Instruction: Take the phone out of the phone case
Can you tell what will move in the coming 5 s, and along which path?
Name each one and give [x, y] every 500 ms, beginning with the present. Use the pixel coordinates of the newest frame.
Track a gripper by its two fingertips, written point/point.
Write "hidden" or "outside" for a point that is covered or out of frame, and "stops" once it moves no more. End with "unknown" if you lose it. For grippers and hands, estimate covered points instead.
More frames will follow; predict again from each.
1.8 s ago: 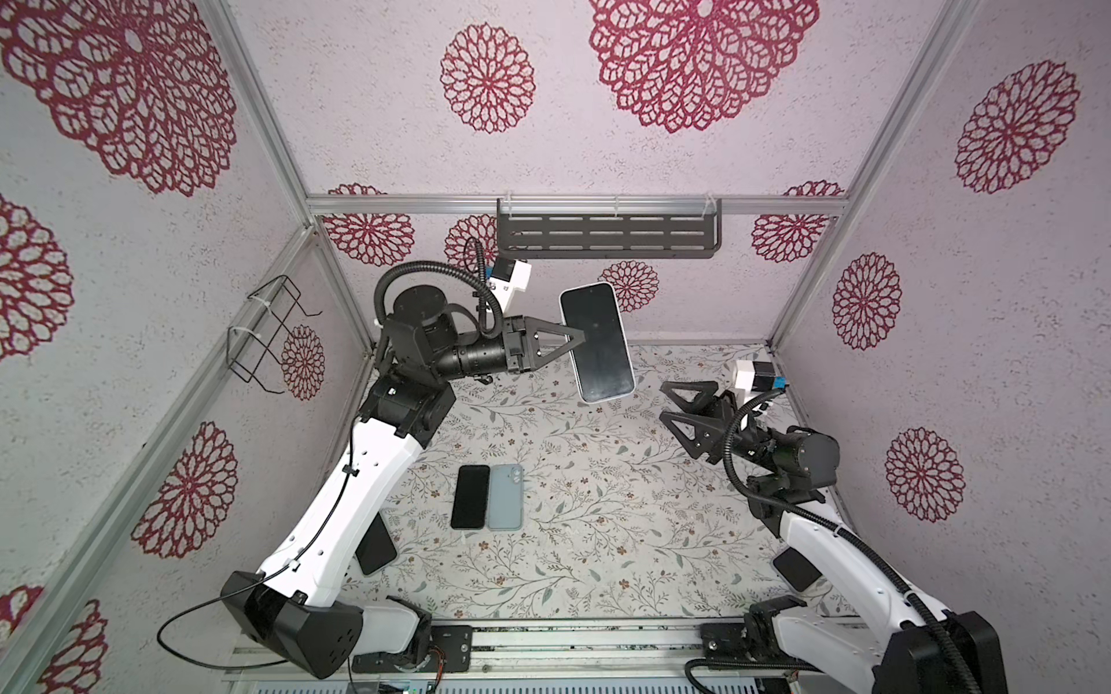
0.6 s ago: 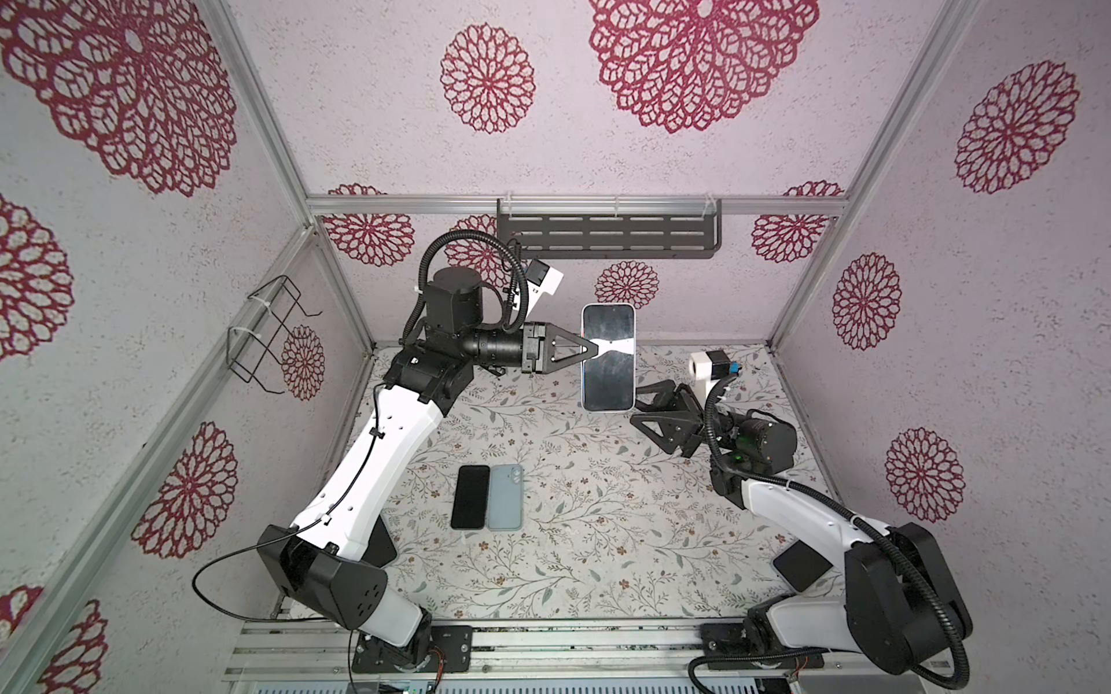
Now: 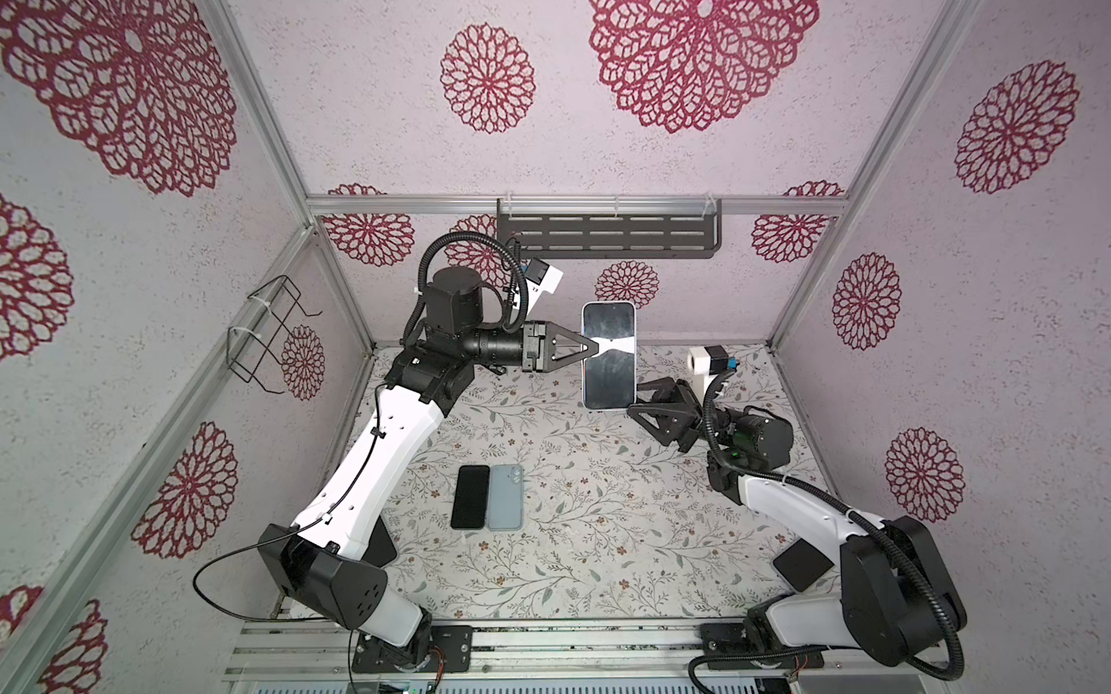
black phone: [609, 356] [609, 354] [610, 348] [612, 331] [611, 325] [615, 324] [614, 322] [612, 320] [610, 318] stops
light blue phone case: [609, 356] [609, 354] [610, 348] [612, 331] [611, 325] [615, 324] [614, 322] [612, 320] [610, 318] stops
robot's left gripper: [596, 349]/[597, 349] [596, 347]/[597, 348] [595, 344]/[596, 344] [597, 320]/[597, 319] [597, 315]/[597, 313] [601, 317]/[601, 314] [599, 314]/[598, 311] [595, 313]/[595, 310] stops
robot's right gripper: [630, 410]/[623, 391] [629, 405]/[624, 393] [625, 399]/[624, 395] [630, 380]/[628, 376] [629, 374]/[626, 367] [627, 380]/[625, 372] [631, 386]/[625, 366] [635, 380]/[629, 360] [639, 366]/[632, 350] [636, 361]/[631, 350] [631, 358]/[629, 353]

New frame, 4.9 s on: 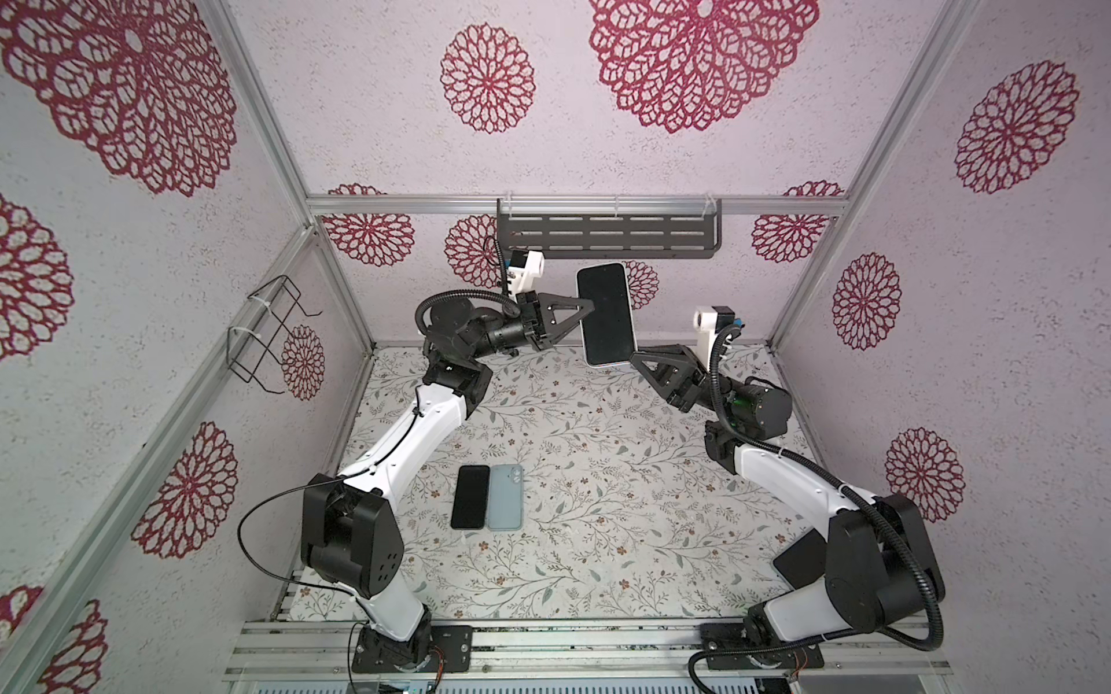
black phone: [606, 314] [606, 306] [606, 298] [607, 312] [593, 322] [577, 320] [581, 325] stops
light blue phone case: [606, 314] [606, 306] [606, 298] [607, 312] [593, 322] [577, 320] [581, 325] stops
robot's left gripper: [592, 308]/[592, 306] [590, 303]/[590, 300] [597, 296]/[597, 293] [604, 303]/[603, 299] [577, 307]/[578, 304] [564, 310]/[565, 307] stops
robot's right gripper: [632, 358]/[629, 352] [627, 351]/[625, 346] [621, 347]/[619, 342] [613, 361]/[609, 349] [644, 380]/[643, 355] [603, 393]/[605, 375] [595, 388]/[595, 374] [595, 385]/[594, 372] stops

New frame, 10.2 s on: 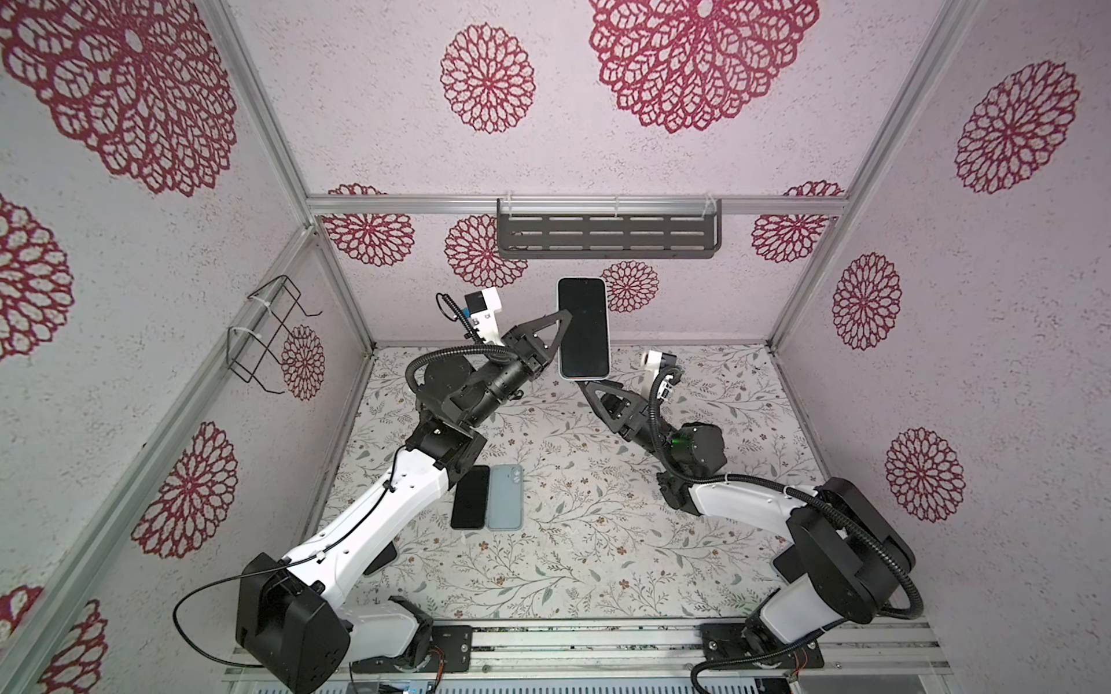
black phone: [583, 328] [601, 339] [606, 344] [588, 334] [582, 336] [583, 342] [582, 341] [581, 341] [584, 339] [591, 333] [597, 326]
light blue phone case: [583, 328] [601, 339] [606, 344] [588, 334] [582, 336] [583, 342] [582, 341] [581, 341] [584, 339] [591, 333] [597, 326]
robot's left gripper: [569, 318]/[570, 316] [575, 317]/[576, 315] [596, 335]/[597, 333] [564, 315]/[565, 313] [567, 331]/[568, 329] [568, 331]/[569, 329] [568, 331]/[569, 329] [569, 331]/[569, 329] [570, 333]/[569, 330] [582, 332]/[580, 328] [584, 319]/[582, 316]
robot's right gripper: [589, 383]/[580, 376] [593, 380]/[583, 374] [602, 368]/[592, 366] [599, 407]/[585, 399] [602, 394]/[590, 387] [593, 392]/[585, 388] [594, 391]/[586, 388] [594, 390]/[590, 388] [597, 389]/[595, 388] [604, 389]/[603, 387] [606, 378]/[605, 377]

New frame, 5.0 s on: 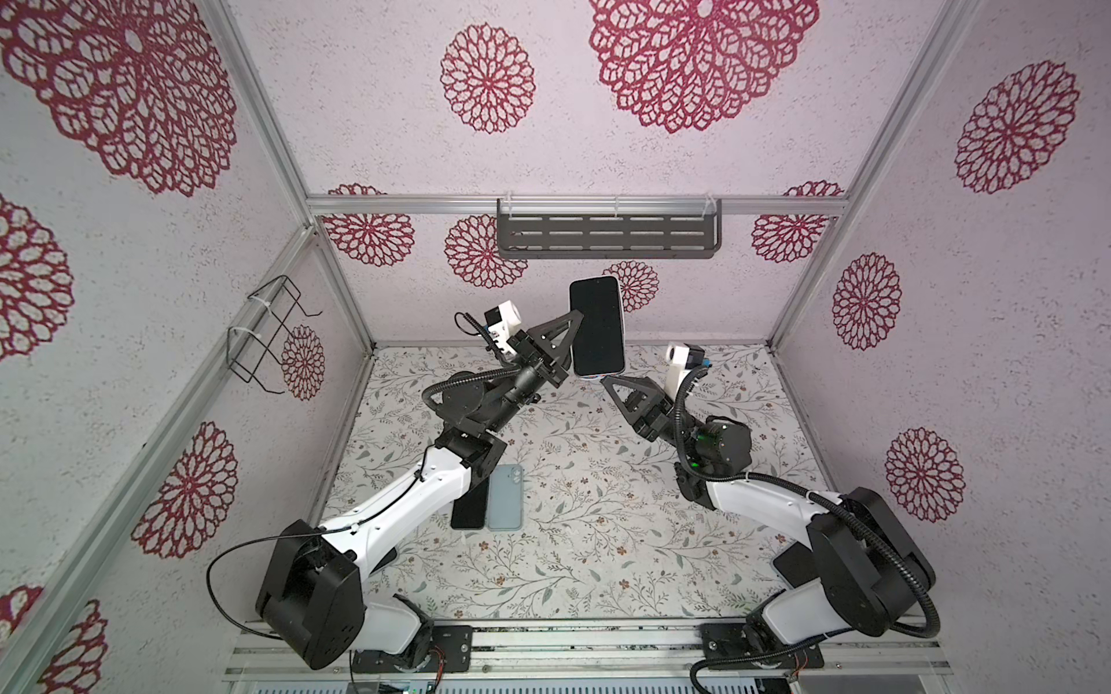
black phone: [597, 326] [598, 355] [600, 384] [602, 420] [605, 458] [609, 476] [616, 479] [616, 479] [614, 478] [601, 480] [551, 489]
light blue phone case: [597, 326] [598, 355] [600, 384] [602, 420] [605, 458] [611, 478] [618, 480] [618, 481] [618, 481] [618, 481] [608, 479]
robot's left gripper: [584, 319]/[582, 316] [587, 334]/[586, 331] [585, 368]/[586, 364] [597, 414]/[607, 402] [589, 445]/[613, 429] [598, 460]/[637, 465] [595, 486]/[634, 505] [592, 482]/[624, 502] [611, 492]/[620, 498] [592, 487]/[596, 489] [540, 504]/[544, 506]
robot's right gripper: [606, 378]/[605, 377] [610, 385]/[605, 381] [612, 393]/[610, 393] [613, 437]/[613, 438] [617, 471]/[617, 472] [621, 485]/[622, 486] stops

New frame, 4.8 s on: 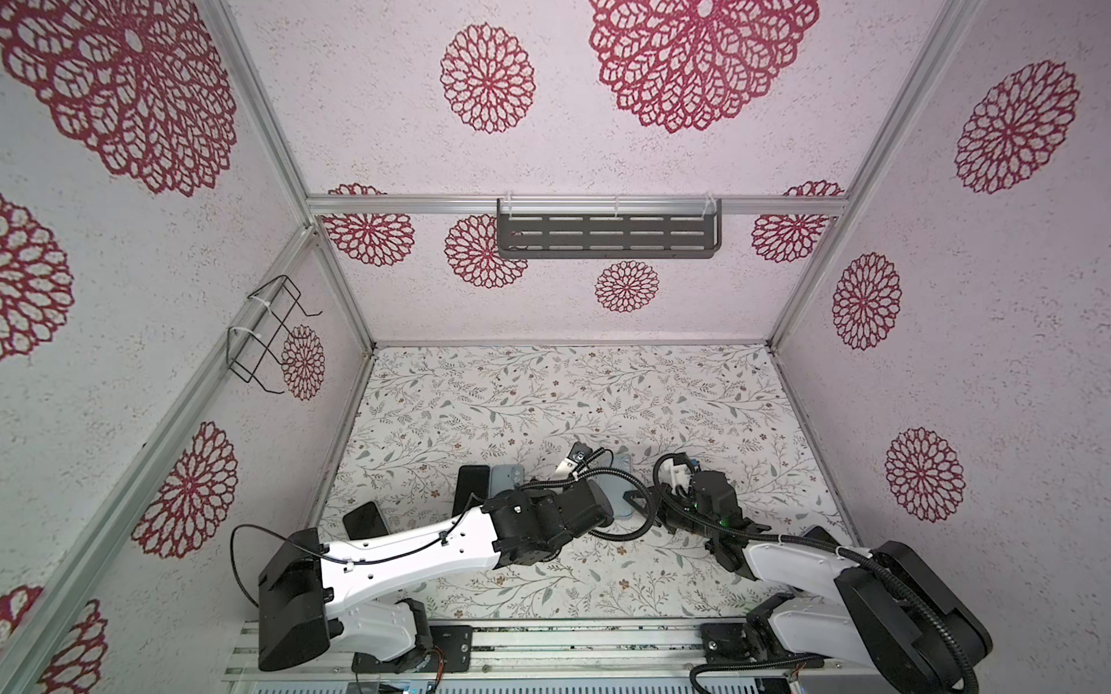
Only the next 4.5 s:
black phone: [566, 489] [543, 491] [543, 494] [542, 496] [527, 495] [514, 493] stops
light blue phone case: [616, 484] [601, 481] [594, 489] [581, 494] [562, 496] [549, 496] stops
robot's left gripper: [556, 488]/[560, 489] [536, 509]/[540, 511] [539, 516]/[551, 525] [519, 495]/[561, 510] [450, 480]/[501, 472] [447, 484]/[498, 475] [488, 470]/[535, 464] [538, 457]/[582, 457] stops
robot's right gripper: [625, 496]/[625, 497] [611, 499]/[612, 500] [608, 504]/[609, 505] [600, 511]/[601, 512] [572, 507]/[573, 508] [550, 497]/[566, 505] [637, 468]/[678, 482] [783, 500]/[819, 544] [797, 527]/[822, 575] [792, 531]/[820, 577]

